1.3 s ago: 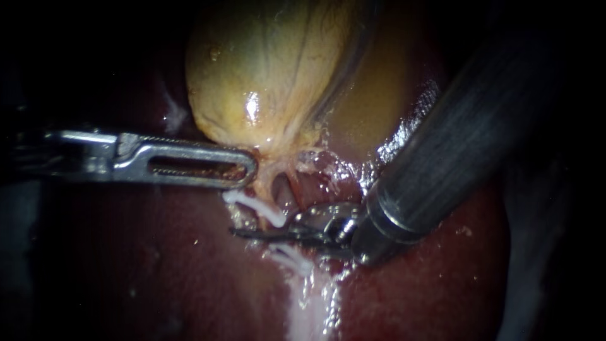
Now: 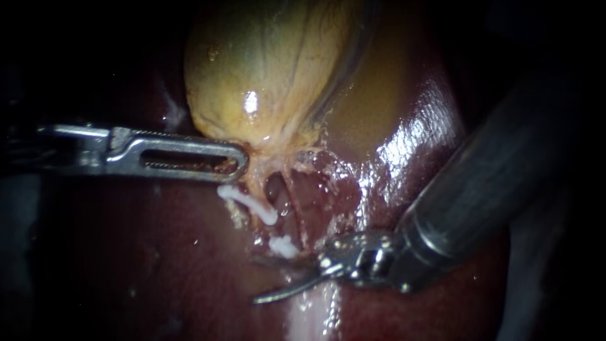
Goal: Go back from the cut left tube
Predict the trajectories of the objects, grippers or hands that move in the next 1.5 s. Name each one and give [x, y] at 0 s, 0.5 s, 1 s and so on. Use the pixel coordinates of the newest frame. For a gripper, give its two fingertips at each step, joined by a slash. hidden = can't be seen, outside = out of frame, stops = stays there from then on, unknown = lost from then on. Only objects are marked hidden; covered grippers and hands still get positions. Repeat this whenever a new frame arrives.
left gripper: [247, 165]/[248, 158] [247, 165]/[248, 158] [254, 171]/[254, 164] [259, 175]/[259, 169]
right gripper: [252, 260]/[254, 301] [328, 215]/[332, 267] [349, 194]/[357, 248] [366, 178]/[377, 233]

